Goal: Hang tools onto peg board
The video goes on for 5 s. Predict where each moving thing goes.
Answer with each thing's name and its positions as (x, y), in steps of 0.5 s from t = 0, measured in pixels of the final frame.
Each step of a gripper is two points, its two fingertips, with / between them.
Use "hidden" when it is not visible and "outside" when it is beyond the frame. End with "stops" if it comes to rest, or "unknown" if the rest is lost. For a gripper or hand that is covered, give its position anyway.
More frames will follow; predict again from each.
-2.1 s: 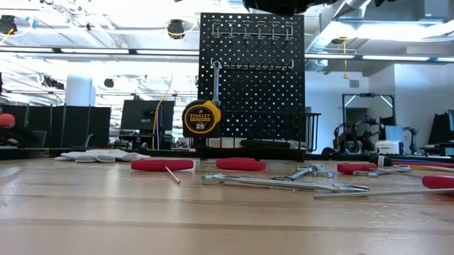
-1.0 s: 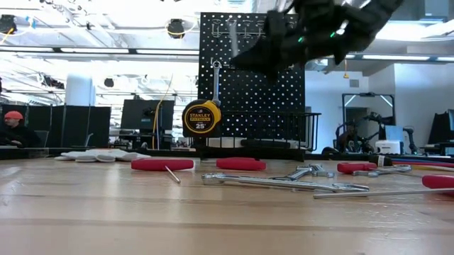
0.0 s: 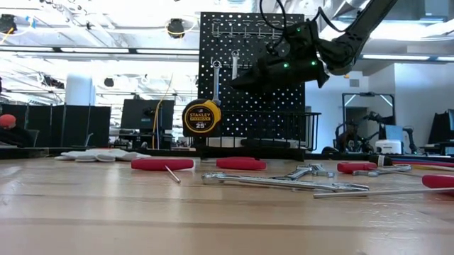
small silver wrench: (235, 72) (233, 75) (231, 77) (231, 79) (231, 80) (231, 81) (231, 81) stops
robot's right gripper: (230, 84)/(230, 84) (227, 79)/(227, 80) (227, 81)/(227, 81) (220, 91)/(221, 92) (226, 90)/(226, 91) (227, 91)/(228, 91) (229, 91)/(229, 92) (229, 93)/(230, 96) (229, 96)/(233, 105) (242, 87)/(246, 96) (265, 62)/(255, 68)

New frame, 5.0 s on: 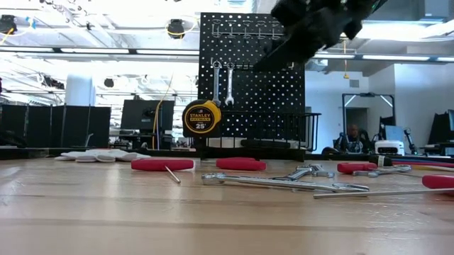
large silver wrench: (285, 183) (285, 183) (285, 183) (285, 183) (283, 180) (281, 176) (278, 172) (280, 173) (283, 176) (286, 179) hidden
robot's left gripper: outside outside outside outside outside (265, 77)/(270, 73) (254, 106)/(258, 106) (244, 119)/(248, 120) (243, 125)/(246, 126) (240, 127)/(243, 128) (212, 90)/(215, 92)
robot's right gripper: (265, 62)/(255, 68) (320, 50)/(283, 61) (279, 126)/(253, 134) (284, 139)/(261, 142) (265, 178)/(254, 174) (261, 189)/(259, 184) (266, 174)/(264, 170) (271, 169)/(269, 167) (252, 162)/(249, 156) (262, 208)/(261, 203) (273, 166)/(272, 164)

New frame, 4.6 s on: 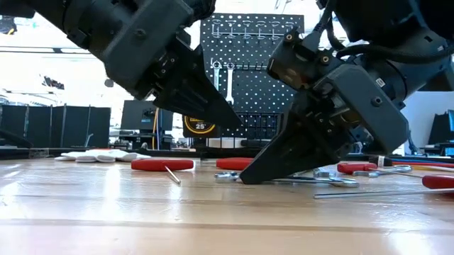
robot's left gripper: (236, 124)/(239, 125) (213, 90)/(216, 91) outside outside outside outside outside outside outside outside outside
robot's right gripper: (263, 209)/(262, 206) (276, 134)/(275, 134) outside outside outside outside outside outside outside outside outside

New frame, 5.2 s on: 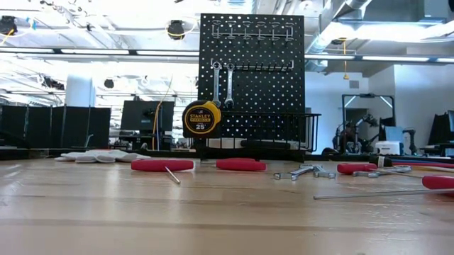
large silver wrench: hidden hidden hidden hidden (260, 6) hidden hidden hidden hidden (294, 7) (281, 24)
robot's left gripper: outside outside outside outside (275, 15)/(275, 14) (275, 15)/(275, 13) outside outside outside (303, 5)/(304, 4) (274, 56)/(274, 56)

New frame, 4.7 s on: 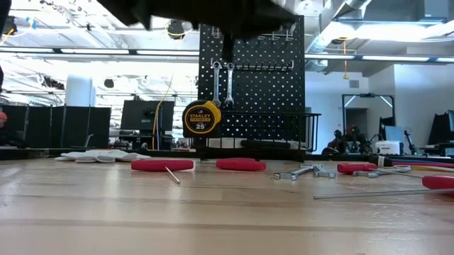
large silver wrench: (294, 7) (273, 35) (252, 62) (241, 78) (245, 78) (244, 81) (243, 84) stops
robot's left gripper: (294, 24)/(294, 24) (261, 63)/(261, 62) (246, 77)/(246, 76) (245, 82)/(245, 81) (251, 82)/(251, 82) (247, 86)/(247, 85) (243, 92)/(246, 88) (237, 100)/(246, 91) (214, 74)/(223, 66) (177, 61)/(186, 47) (227, 59)/(242, 49)
robot's right gripper: outside outside outside outside outside outside outside outside outside outside/(305, 19) (307, 125)/(313, 132)

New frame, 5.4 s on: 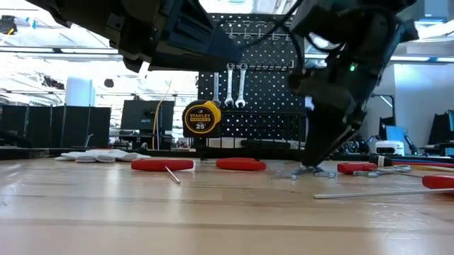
silver combination wrench: (294, 173) (265, 172) (265, 172) (292, 176) (312, 178) (310, 178) (279, 175) (290, 152) (308, 123) hidden hidden
red-handled screwdriver: (232, 164) (228, 164) (228, 164) (225, 165) stops
robot's left gripper: (227, 65)/(241, 58) (227, 68)/(241, 61) (227, 68)/(241, 61) (227, 69)/(240, 62) (227, 69)/(240, 62) (225, 73)/(238, 67) (224, 75)/(237, 69) (223, 75)/(237, 69) (219, 71)/(231, 66) (270, 16)/outside outside
robot's right gripper: (305, 163)/(312, 162) (291, 175)/(284, 173) (266, 153)/(264, 155) (331, 170)/(325, 173) (297, 140)/(296, 142) (273, 173)/(286, 168) (255, 206)/(257, 204) (245, 141)/(246, 141) (279, 135)/(280, 135) outside outside

